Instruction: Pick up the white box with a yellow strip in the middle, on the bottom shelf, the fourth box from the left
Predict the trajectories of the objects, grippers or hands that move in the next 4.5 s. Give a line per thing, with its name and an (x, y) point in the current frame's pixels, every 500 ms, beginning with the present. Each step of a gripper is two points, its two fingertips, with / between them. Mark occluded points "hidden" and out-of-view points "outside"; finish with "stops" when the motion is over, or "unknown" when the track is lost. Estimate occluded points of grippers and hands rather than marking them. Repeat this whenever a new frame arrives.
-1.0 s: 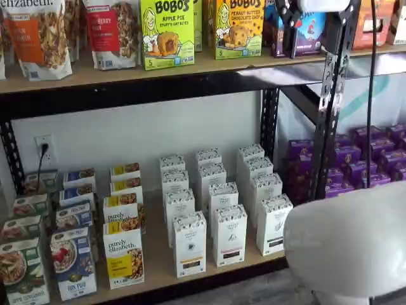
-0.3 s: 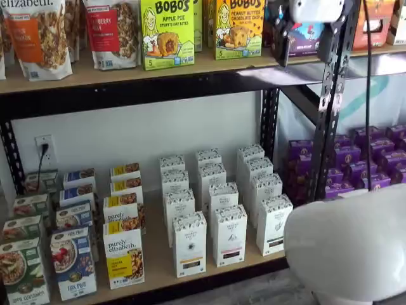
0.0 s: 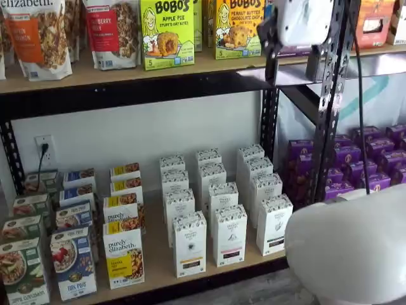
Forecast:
gripper: (272, 82)/(309, 78) (257, 110)/(292, 103) (236, 133)/(270, 129) (216, 153)/(247, 148) (206, 167)/(237, 159) (198, 184)/(227, 178) (194, 201)/(221, 195) (192, 211)/(217, 205) (190, 215)/(215, 209) (192, 214)/(216, 209)

